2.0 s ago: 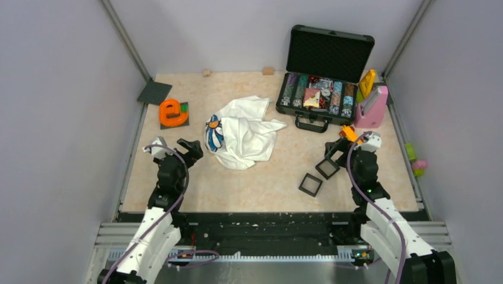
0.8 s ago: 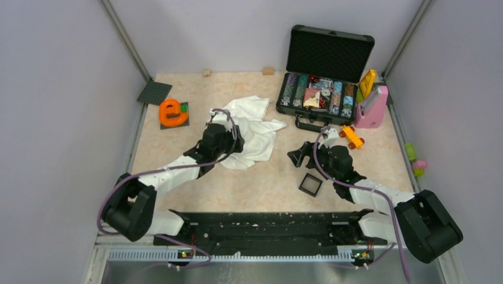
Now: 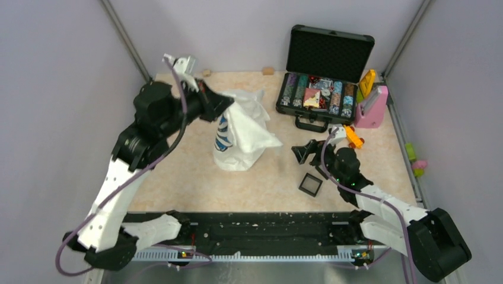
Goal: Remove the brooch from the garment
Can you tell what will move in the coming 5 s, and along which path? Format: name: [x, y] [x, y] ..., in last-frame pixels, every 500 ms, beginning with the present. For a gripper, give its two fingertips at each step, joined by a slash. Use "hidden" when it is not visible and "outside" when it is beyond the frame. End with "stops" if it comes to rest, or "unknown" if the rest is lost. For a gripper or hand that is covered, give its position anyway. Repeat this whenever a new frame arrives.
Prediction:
white T-shirt with blue print: [244, 131] [258, 177] [258, 177] [254, 171] [243, 140] [253, 142] [244, 164] [244, 154] [245, 143] stops
silver-blue leaf brooch with gold back: hidden hidden hidden hidden hidden [267, 143] [271, 163] [270, 142] [270, 133] stops
orange maple-leaf brooch: hidden hidden hidden hidden hidden [267, 151] [271, 169] [267, 158] [265, 148] stops
robot's left gripper: [232, 98]/[232, 98] [232, 193]/[232, 193] [238, 198]/[238, 198] [228, 179]/[228, 179] [198, 114]/[198, 114] [185, 135]/[185, 135] [208, 141]/[208, 141] [214, 129]/[214, 129] [207, 115]/[226, 118] [247, 135]/[263, 139] [257, 140]/[258, 140]
robot's right gripper: [293, 147]/[309, 144] [285, 157]/[300, 152] [274, 147]/[288, 147] [273, 139]/[273, 139] [285, 59]/[285, 60] [305, 105]/[306, 105] [290, 131]/[290, 131] [286, 107]/[290, 111] [287, 116]/[298, 119] [284, 140]/[298, 137] [289, 130]/[289, 130]

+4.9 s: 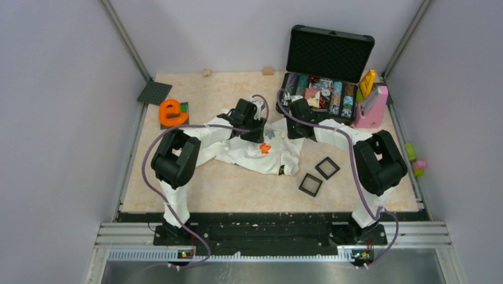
white T-shirt with blue print: [245, 144] [249, 156] [248, 158] stops
silver-blue leaf brooch with gold back: [270, 133] [258, 150] [257, 151] hidden [254, 149] hidden hidden hidden hidden hidden hidden
orange maple-leaf brooch: [265, 148] [251, 164] [252, 167] [252, 166] [252, 164] [251, 165] [252, 167] [251, 163] [251, 163] [252, 162] [254, 160]
robot's left gripper: [255, 139]/[262, 141] [246, 158]/[246, 158] [238, 156]/[247, 158] [253, 143]/[262, 148] [244, 149]/[248, 150] [246, 147]/[251, 149] [257, 147]/[262, 151] [249, 146]/[257, 151] [248, 147]/[257, 151] [250, 145]/[256, 146] [261, 141]/[262, 139]
robot's right gripper: [289, 134]/[290, 134] [290, 119]/[291, 119] [276, 113]/[289, 111] [286, 134]/[294, 133] [286, 137]/[292, 136] [277, 143]/[282, 142] [279, 143]/[285, 142] [284, 139]/[290, 139] [284, 139]/[290, 139] [271, 142]/[277, 140] [266, 146]/[273, 142]

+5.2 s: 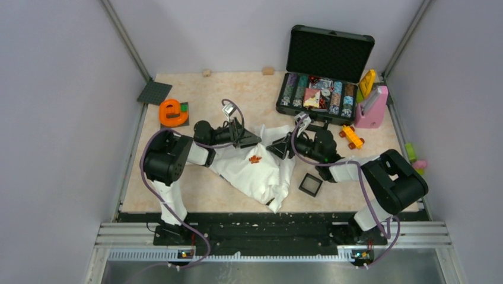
silver-blue leaf brooch with gold back: hidden hidden hidden hidden hidden [263, 145] [266, 151] [266, 149] [271, 142] [279, 138] [272, 148]
orange maple-leaf brooch: [255, 159] [255, 158] [255, 157] hidden hidden hidden hidden hidden [270, 157] [273, 151] [270, 157]
robot's left gripper: [261, 141]/[261, 139] [261, 141]/[262, 139] [254, 137]/[262, 141] [248, 133]/[253, 140] [257, 134]/[263, 142] [263, 141]/[268, 150] [267, 146]/[271, 156] [267, 147]/[271, 156] [259, 138]/[273, 158] [249, 140]/[266, 139] [260, 146]/[269, 135]
robot's right gripper: [267, 147]/[272, 143] [265, 147]/[269, 142] [275, 141]/[282, 138] [279, 141]/[286, 138] [280, 131]/[286, 127] [273, 144]/[279, 137] [267, 148]/[270, 142] [265, 150]/[265, 149] [274, 136]/[275, 136] [280, 136]/[280, 136] [272, 151]/[272, 151]

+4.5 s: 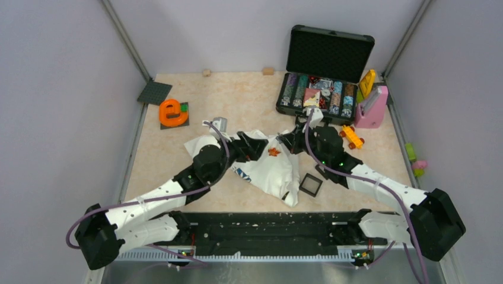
white T-shirt with blue print: [255, 163] [255, 164] [255, 164] [255, 164] [255, 164] [255, 165] [260, 169] [264, 174] stops
silver-blue leaf brooch with gold back: [279, 138] [272, 148] [267, 154] [266, 156] [262, 155] [259, 155] [263, 159] [267, 162] [268, 164] [266, 161] [269, 158]
orange maple-leaf brooch: [273, 151] [270, 157] [266, 161] [265, 162] [262, 161] [260, 161] [264, 165] [268, 170] stops
robot's left gripper: [250, 140]/[267, 140] [260, 146]/[269, 135] [260, 156]/[264, 147] [263, 157]/[265, 152] [263, 155]/[263, 155] [256, 154]/[256, 154] [269, 163]/[269, 163] [266, 165]/[266, 165] [267, 166]/[267, 167] [263, 157]/[266, 167] [265, 154]/[266, 157]
robot's right gripper: [280, 136]/[280, 136] [272, 151]/[273, 150] [268, 156]/[268, 156] [266, 157]/[266, 156] [265, 160]/[267, 155] [268, 169]/[276, 151] [267, 159]/[275, 142] [268, 169]/[270, 156] [267, 170]/[267, 166] [266, 165]/[266, 163] [267, 160]/[268, 159]

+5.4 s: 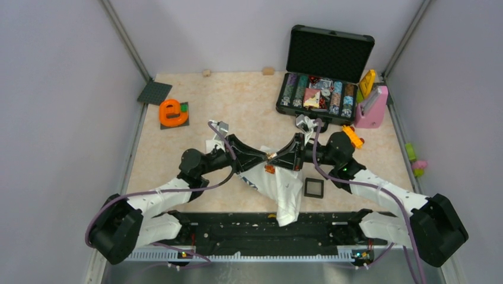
silver-blue leaf brooch with gold back: [270, 156] [271, 156] [271, 159] [269, 162] [267, 162] [265, 159] [263, 154] [261, 150] [259, 149] [255, 149] [245, 148]
orange maple-leaf brooch: [270, 169] [270, 169] [270, 171] [269, 173] [268, 173] [266, 170] [264, 165] [262, 161] [261, 160] [259, 157] [255, 155]
robot's left gripper: [267, 154]/[267, 157] [268, 157]/[268, 157] [267, 159]/[267, 159] [267, 163]/[267, 163] [266, 163]/[266, 163] [265, 162]/[265, 162] [264, 157]/[264, 157] [258, 151]/[258, 151] [256, 153]/[256, 153] [252, 152]/[252, 152] [240, 147]/[240, 147]
robot's right gripper: [268, 159]/[268, 158] [269, 159]/[269, 157] [269, 167]/[269, 160] [268, 164]/[268, 162] [267, 163]/[267, 161] [266, 162]/[267, 160] [266, 167]/[268, 157] [269, 162]/[274, 153] [269, 160]/[269, 159] [269, 147]/[269, 147] [276, 138]/[277, 137]

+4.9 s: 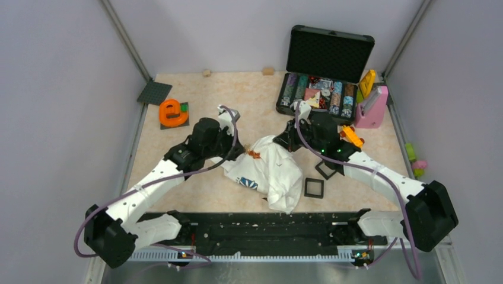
silver-blue leaf brooch with gold back: [247, 149] [237, 144] [250, 155] [257, 158] [259, 159] [259, 159] [259, 159] [258, 159] [256, 159] stops
robot's left gripper: [244, 149]/[244, 149] [234, 145]/[234, 145] [247, 156]/[247, 156] [252, 157]/[252, 157] stops
robot's right gripper: [275, 138]/[275, 138] [270, 141]/[279, 135] [266, 150]/[271, 137] [261, 166]/[262, 152] [260, 167]/[260, 153] [259, 166]/[259, 156] [258, 165]/[258, 156] [258, 163]/[257, 156] [257, 160]/[257, 157] stops

